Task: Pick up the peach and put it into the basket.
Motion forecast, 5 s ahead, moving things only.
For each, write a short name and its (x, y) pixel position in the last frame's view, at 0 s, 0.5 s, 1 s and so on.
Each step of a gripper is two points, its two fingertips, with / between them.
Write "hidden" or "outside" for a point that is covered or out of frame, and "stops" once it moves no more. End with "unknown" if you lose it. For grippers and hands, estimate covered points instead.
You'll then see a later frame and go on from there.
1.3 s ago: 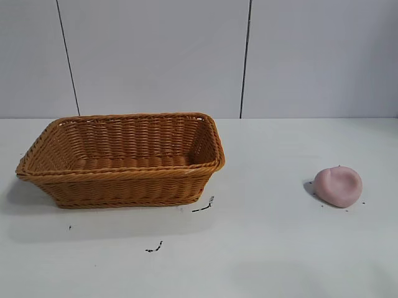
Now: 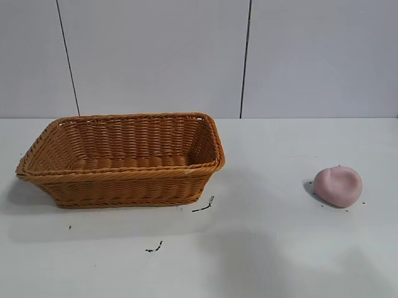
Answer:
pink peach: (338, 186) (338, 186) (338, 186) (338, 186) (343, 186) (345, 94) (274, 34) (183, 96) (141, 137) (138, 160) (138, 161)
black robot gripper: outside outside (327, 150)/(387, 145) (314, 185)/(371, 181) (330, 190)/(351, 182) (335, 97)/(355, 88) (263, 35)/(283, 25) (175, 99)/(191, 88) (129, 118)/(158, 106) (116, 101)/(170, 87) (230, 80)/(282, 75)

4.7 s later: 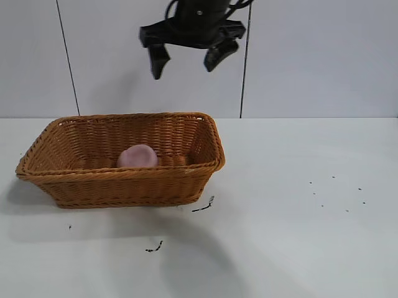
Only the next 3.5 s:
black robot gripper: (157, 79)/(209, 71) (287, 81)/(340, 79) (305, 83)/(361, 81) (361, 27)/(397, 25) outside outside outside outside

